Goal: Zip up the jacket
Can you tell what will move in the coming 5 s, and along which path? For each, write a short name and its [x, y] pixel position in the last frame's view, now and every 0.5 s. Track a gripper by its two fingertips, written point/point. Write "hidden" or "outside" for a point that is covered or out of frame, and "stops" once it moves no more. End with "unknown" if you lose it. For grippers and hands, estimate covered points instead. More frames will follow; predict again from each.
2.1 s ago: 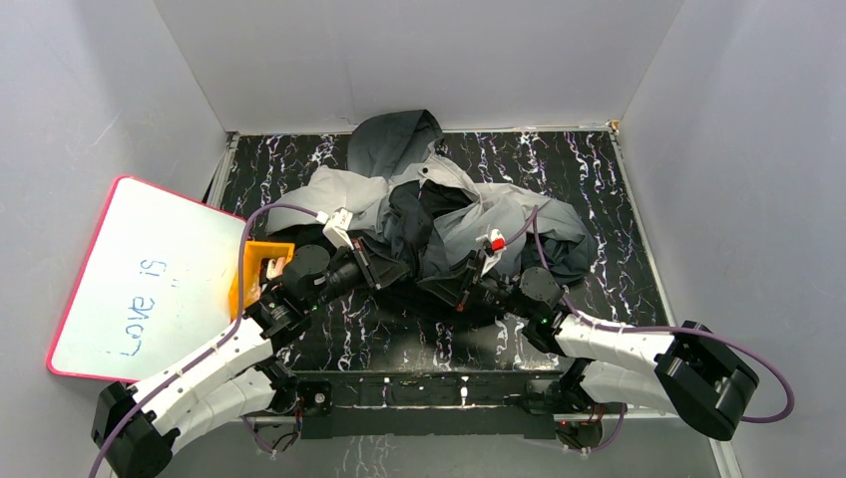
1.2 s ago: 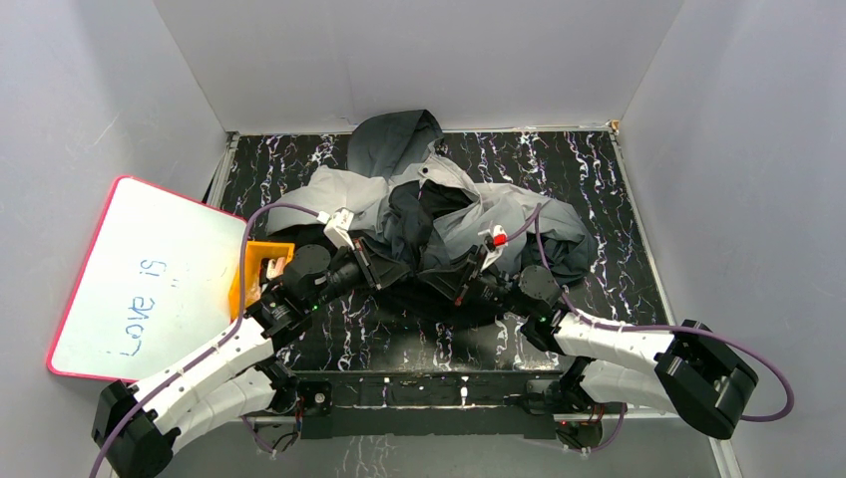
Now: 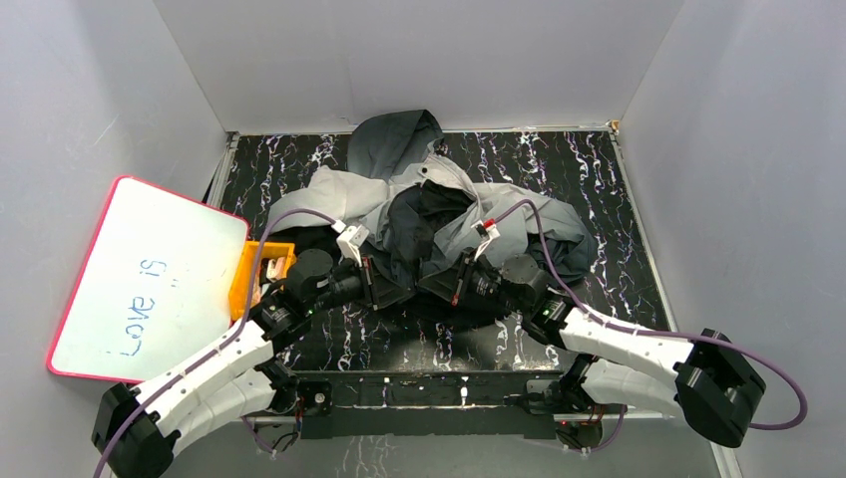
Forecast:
robot's left gripper: [407, 290]/[408, 291] [409, 302]/[410, 302] [412, 307]/[413, 307] [412, 321]/[413, 322] [413, 326]/[414, 326] stops
robot's right gripper: [421, 279]/[421, 279] [427, 290]/[427, 290] [431, 296]/[431, 296] [440, 291]/[445, 292] [449, 291]/[459, 289] [440, 320]/[445, 303] [429, 338]/[430, 314] [422, 355]/[420, 332] [422, 350]/[419, 334] stops

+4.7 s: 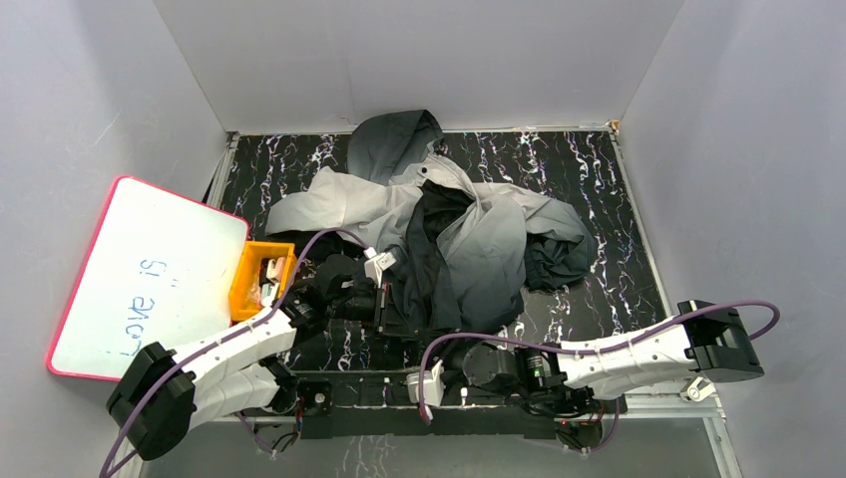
robot's right gripper: [419, 344]/[418, 333] [422, 346]/[420, 336] [422, 338]/[422, 337] [422, 335]/[422, 335] [422, 324]/[422, 324] [421, 312]/[421, 312] [430, 282]/[430, 282] [432, 322]/[435, 308] [429, 334]/[431, 318] stops

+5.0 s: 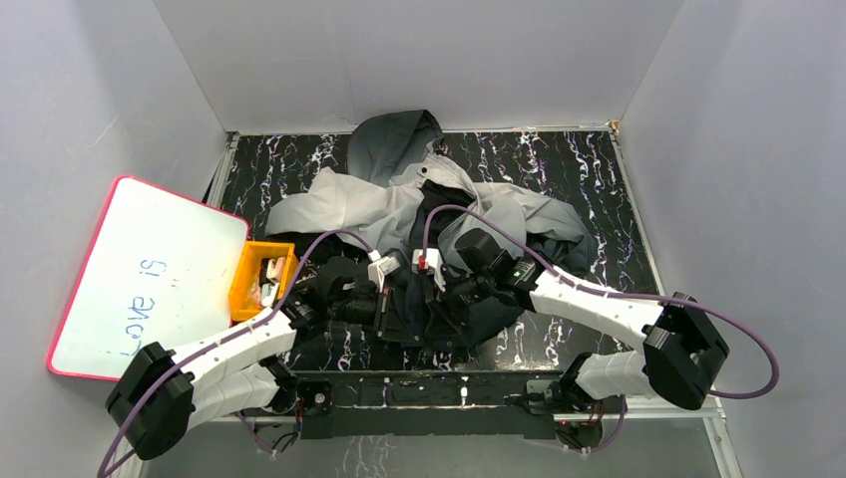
robot's left gripper: [413, 338]/[414, 338] [413, 338]/[414, 338] [413, 338]/[414, 338] [417, 332]/[418, 332] [416, 336]/[417, 336] [413, 326]/[415, 326] [390, 299]/[409, 306] [391, 319]/[411, 324] [401, 327]/[409, 328] [401, 335]/[402, 335] [399, 340]/[400, 340]
robot's right gripper: [424, 334]/[426, 319] [424, 338]/[425, 329] [425, 332]/[425, 332] [429, 316]/[429, 316] [420, 310]/[420, 310] [422, 288]/[422, 288] [423, 296]/[423, 296] [414, 304]/[414, 304] [405, 307]/[405, 307] [406, 291]/[406, 291] [428, 241]/[428, 241]

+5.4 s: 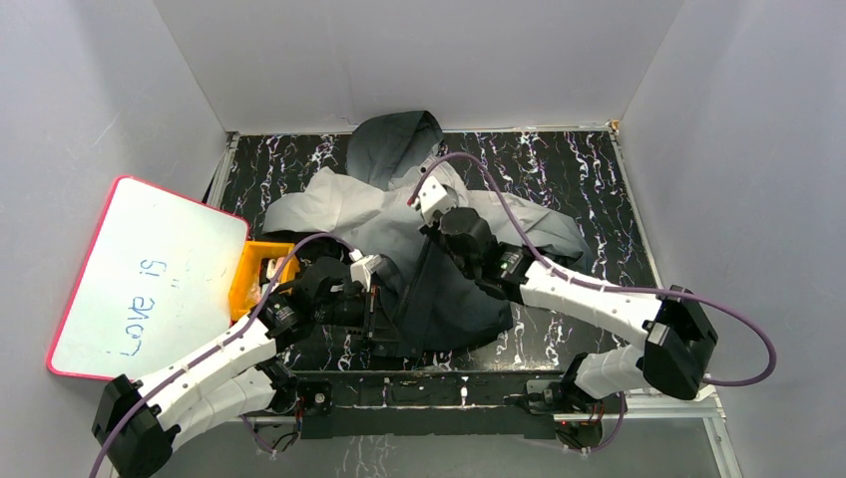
grey hooded jacket: [431, 238] [434, 239] [452, 245] [467, 255] [465, 262] [460, 264] [457, 264] stops
robot's left gripper: [399, 338]/[401, 338] [397, 333]/[399, 333] [390, 332]/[392, 332] [376, 348]/[378, 348] [338, 295]/[340, 295] [331, 260]/[334, 260] [327, 252]/[354, 257] [374, 210]/[406, 220] [418, 228]/[446, 240] stops
robot's right gripper: [439, 214]/[439, 214] [461, 155]/[461, 155] [496, 105]/[496, 105] [602, 48]/[602, 48] [528, 174]/[528, 174] [495, 228]/[498, 228] [504, 218]/[521, 220] [496, 206]/[515, 209] [493, 206]/[506, 210] [488, 212]/[498, 216] [493, 212]/[498, 214]

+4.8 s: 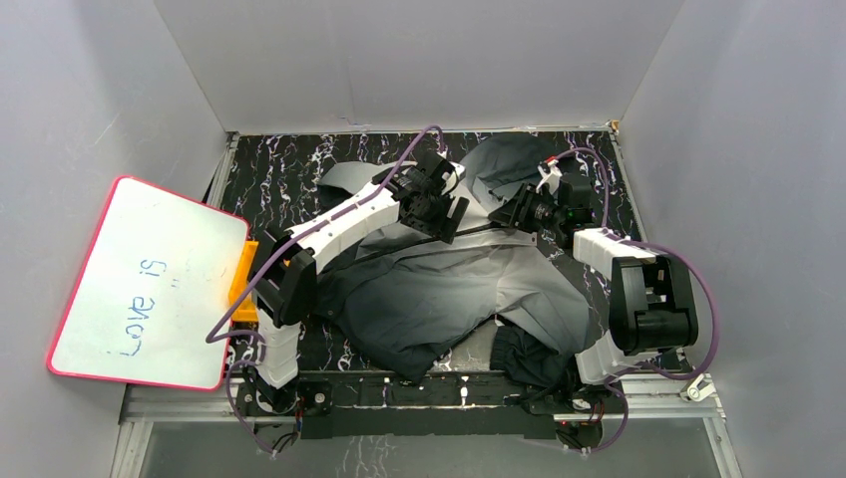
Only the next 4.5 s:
robot's left gripper: [423, 229]/[449, 240] [422, 230]/[448, 241] [421, 229]/[448, 240] [421, 231]/[448, 242] [421, 232]/[448, 243] [423, 233]/[450, 245] [445, 231]/[460, 242] [454, 244]/[456, 246] [436, 253]/[438, 254] [431, 240]/[434, 241]
robot's right gripper: [489, 215]/[497, 217] [496, 212]/[499, 213] [497, 219]/[500, 221] [500, 222]/[503, 223] [500, 223]/[502, 223] [500, 223]/[500, 223] [503, 222]/[503, 222] [510, 229]/[510, 229] [533, 229]/[533, 229] [530, 213]/[530, 213]

